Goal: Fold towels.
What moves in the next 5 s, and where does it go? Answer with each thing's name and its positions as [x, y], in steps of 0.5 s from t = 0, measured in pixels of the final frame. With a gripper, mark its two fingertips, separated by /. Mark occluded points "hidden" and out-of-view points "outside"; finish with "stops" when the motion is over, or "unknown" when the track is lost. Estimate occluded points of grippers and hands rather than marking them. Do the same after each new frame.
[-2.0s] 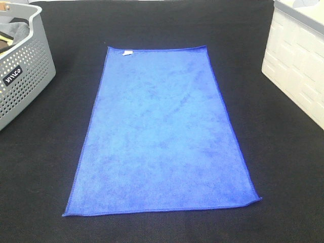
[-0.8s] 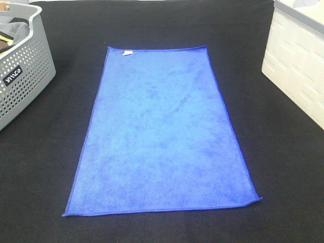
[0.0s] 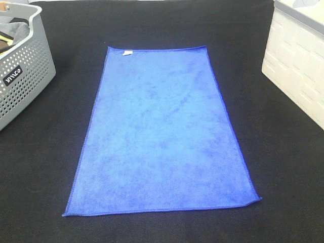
left gripper: outside outside outside outside outside outside outside [47, 157]/[14, 175] [64, 167]/[32, 184] [87, 175]/[59, 191] [97, 182]/[76, 197]
right gripper: outside outside outside outside outside outside outside [255, 175]/[298, 189] [237, 179]/[274, 194] [225, 183]/[259, 196] [218, 187]/[246, 198]

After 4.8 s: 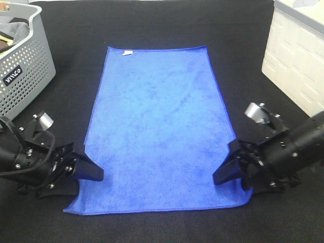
blue towel: [159, 133] [158, 141] [156, 149] [155, 155] [156, 133] [156, 113] [156, 100] [155, 91] stops
left gripper: [103, 176]/[78, 192] [88, 191]/[71, 204] [74, 207]/[64, 216] [61, 217]/[58, 224] [77, 165]/[74, 170] [91, 115]/[88, 118] [99, 78]/[96, 80] [106, 52]/[101, 54] [111, 51]/[99, 54] [116, 50]/[97, 53] [109, 70]/[87, 76]
right gripper: [214, 181]/[247, 192] [224, 196]/[246, 206] [234, 212]/[246, 220] [242, 223]/[245, 229] [231, 158]/[234, 162] [220, 101]/[223, 103] [211, 77]/[213, 79] [203, 60]/[208, 63] [199, 59]/[210, 63] [195, 58]/[213, 64] [195, 63]/[216, 70]

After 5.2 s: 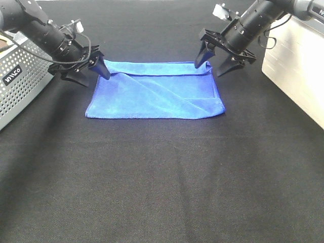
blue towel: [155, 90] [155, 90] [155, 90] [155, 90] [157, 94] [155, 111] [154, 127] [154, 125] [154, 112] [154, 106] [154, 106]
left gripper: [109, 78]/[88, 86] [109, 88]/[90, 95] [99, 98]/[77, 106] [108, 102]/[85, 112] [107, 112]/[93, 117] [92, 130]/[82, 134] [77, 149]/[71, 152] [78, 139]/[73, 141] [89, 109]/[85, 111] [99, 94]/[86, 97] [107, 95]/[75, 101]
right gripper: [196, 67]/[218, 76] [205, 81]/[229, 91] [213, 95]/[237, 105] [205, 99]/[226, 109] [210, 109]/[221, 110] [219, 128]/[228, 130] [229, 148]/[234, 150] [228, 138]/[232, 140] [220, 110]/[224, 111] [214, 92]/[226, 97] [210, 88]/[239, 99]

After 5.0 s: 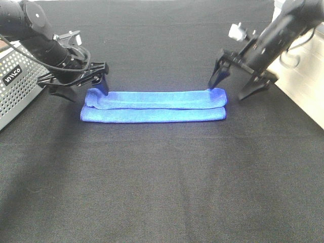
blue towel: [154, 106] [154, 106] [154, 106] [130, 104] [133, 100] [155, 104] [158, 108] stops
left gripper: [107, 95]/[75, 101] [109, 106]/[83, 112] [102, 107]/[97, 108] [75, 88]/[70, 89] [99, 62]/[94, 63] [173, 76]/[157, 82] [176, 55]/[147, 69] [139, 24]/[111, 38] [124, 32]/[97, 43] [117, 41]/[90, 50] [98, 31]/[69, 33]
right gripper: [210, 88]/[239, 99] [211, 88]/[241, 99] [211, 87]/[241, 98] [210, 87]/[241, 98] [206, 83]/[234, 97] [210, 64]/[241, 79] [204, 57]/[237, 74] [182, 60]/[213, 78] [161, 83]/[189, 96] [170, 83]/[196, 95] [196, 60]/[227, 72]

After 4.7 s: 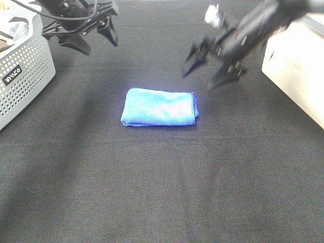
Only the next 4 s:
left gripper: [116, 46]/[89, 54] [82, 18]/[52, 14] outside outside outside outside outside outside outside
right gripper: [183, 76]/[210, 89] [206, 45]/[242, 57] [244, 10]/[269, 62] outside outside outside outside outside outside

